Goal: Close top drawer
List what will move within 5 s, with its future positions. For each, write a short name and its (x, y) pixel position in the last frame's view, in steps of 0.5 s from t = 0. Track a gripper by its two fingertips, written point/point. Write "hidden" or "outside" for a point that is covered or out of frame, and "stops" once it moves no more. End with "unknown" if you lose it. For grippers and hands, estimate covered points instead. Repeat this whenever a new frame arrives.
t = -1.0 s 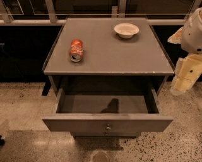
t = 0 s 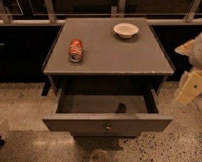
gray drawer with metal knob: (108, 109) (108, 109) (108, 109) (108, 109) (108, 109) (108, 109) (108, 109) (108, 109) (108, 109) (107, 104) (107, 98)
robot gripper with yellow fingers: (177, 103)/(175, 50) (175, 128)/(185, 77) (173, 149)/(187, 103) (168, 152)/(181, 116) (167, 143)/(174, 124) (169, 137)/(172, 130) (167, 133)/(168, 130) (162, 131)/(164, 129) (156, 127)/(157, 125) (150, 122)/(151, 121) (140, 114)/(141, 112)

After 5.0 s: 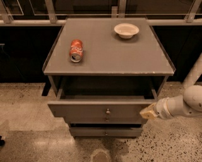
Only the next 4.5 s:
gray drawer with metal knob: (107, 98) (107, 95) (107, 91) stops
robot gripper with yellow fingers: (140, 114)/(141, 112) (135, 109)/(136, 108) (134, 107)/(134, 105) (127, 101)/(128, 100) (125, 100)/(126, 98) (129, 104)/(131, 102) (141, 114)/(142, 112) (156, 126)/(157, 124) (155, 125)/(157, 123) (154, 133)/(163, 114)

